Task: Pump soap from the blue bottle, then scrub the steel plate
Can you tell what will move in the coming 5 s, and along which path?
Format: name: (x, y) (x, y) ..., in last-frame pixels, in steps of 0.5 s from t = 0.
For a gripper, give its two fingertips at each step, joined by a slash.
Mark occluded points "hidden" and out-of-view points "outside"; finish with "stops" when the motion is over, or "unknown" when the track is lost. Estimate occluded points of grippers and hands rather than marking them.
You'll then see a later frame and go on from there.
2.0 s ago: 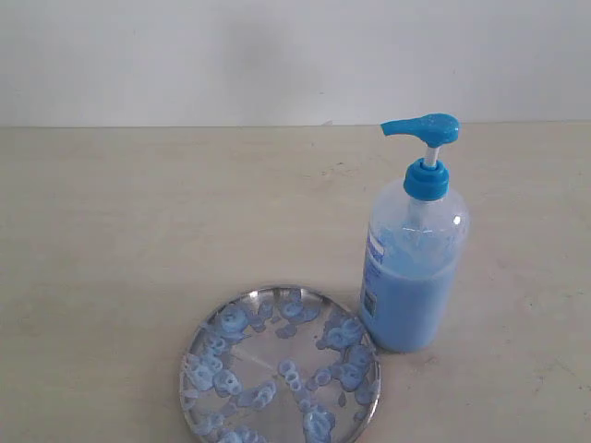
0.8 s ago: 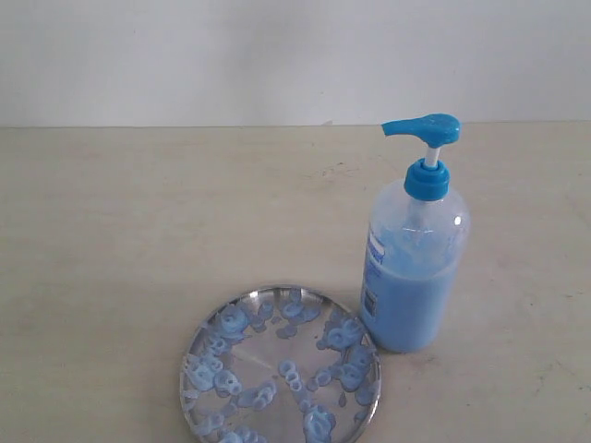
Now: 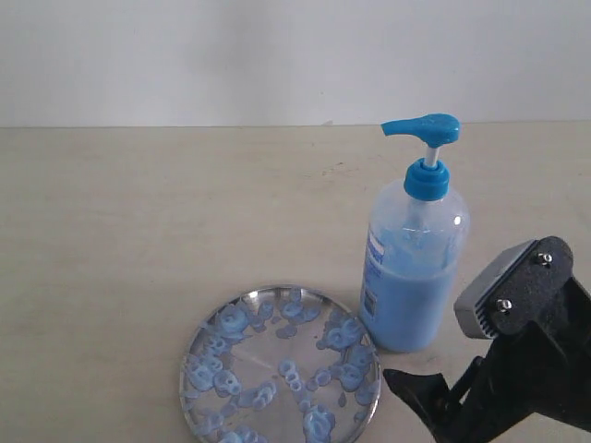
blue soap pump bottle: (414, 253) (414, 253) (403, 246) (394, 240) (387, 240) (379, 242) (373, 248) stops
left gripper: outside outside outside outside outside outside outside outside outside (371, 103)/(372, 95) (375, 119)/(376, 110)
right gripper: (387, 375)/(499, 318) (384, 287)/(473, 226) (361, 269)/(451, 223) (341, 256)/(433, 220) (338, 263)/(429, 220) (336, 274)/(424, 226) (338, 290)/(423, 235) (340, 295)/(423, 238) stops

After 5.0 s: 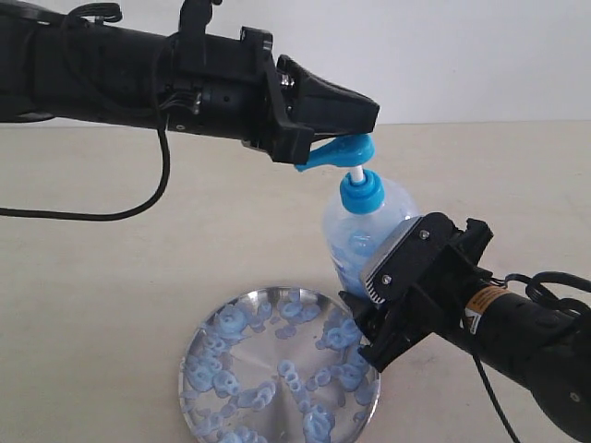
blue soap pump bottle: (371, 249) (371, 249) (373, 248) (379, 246) (384, 244) (394, 242) (402, 241) stops
left gripper: (375, 120)/(376, 112) (370, 110)/(372, 101) (361, 142)/(363, 133) (373, 139)/(375, 131) (385, 132)/(386, 124) (316, 72)/(317, 62) (251, 18)/(251, 7) outside outside (43, 179)/(35, 162) (173, 258)/(171, 247)
right gripper: (341, 294)/(424, 238) (341, 294)/(424, 238) (343, 293)/(426, 238) (347, 291)/(432, 238) (349, 289)/(435, 238) (348, 287)/(440, 242) (353, 282)/(454, 240) (374, 270)/(486, 225) outside (539, 272)/(559, 258) outside

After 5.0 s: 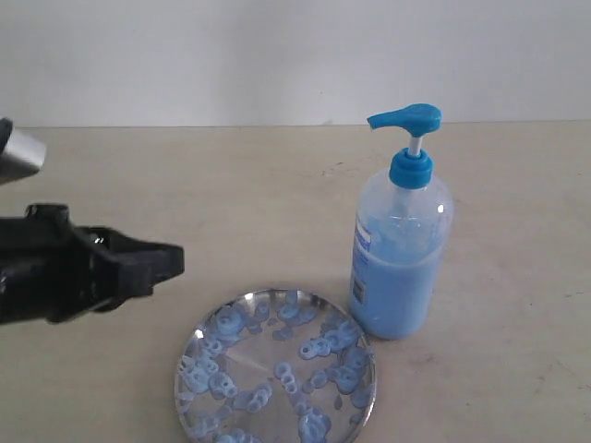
left gripper: (182, 264)/(181, 253) (197, 320)/(224, 283) (239, 324)/(253, 308) (267, 325)/(276, 318) (279, 320)/(287, 313) (244, 348)/(255, 342) (235, 360)/(248, 355) (242, 362)/(257, 355) (84, 231)/(87, 217) outside outside

